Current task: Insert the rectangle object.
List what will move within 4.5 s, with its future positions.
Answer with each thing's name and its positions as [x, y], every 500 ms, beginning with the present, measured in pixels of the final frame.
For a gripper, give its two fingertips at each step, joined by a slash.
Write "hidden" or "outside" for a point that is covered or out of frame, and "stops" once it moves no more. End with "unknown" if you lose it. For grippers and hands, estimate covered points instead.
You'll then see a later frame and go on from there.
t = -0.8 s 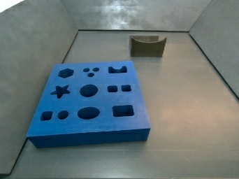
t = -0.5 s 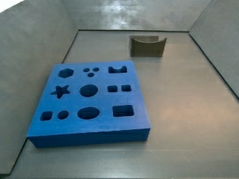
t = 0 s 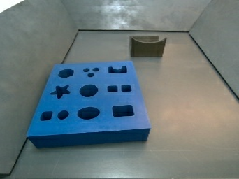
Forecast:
light blue rectangular block: hidden [127, 2] [129, 36] [134, 68] [135, 82] [131, 87] [130, 90] [129, 93] [128, 96] [133, 110]
blue board with shaped holes: [90, 100] [90, 100] [90, 100] [90, 100] [90, 100] [90, 100] [91, 100] [91, 101] [91, 101] [96, 102]
robot gripper: outside outside [117, 54]/[147, 55] [121, 70]/[150, 70] [121, 85]/[149, 84] [118, 90]/[146, 89] [117, 93]/[144, 93] [116, 96]/[143, 96] [115, 100]/[142, 99] [121, 114]/[145, 112]

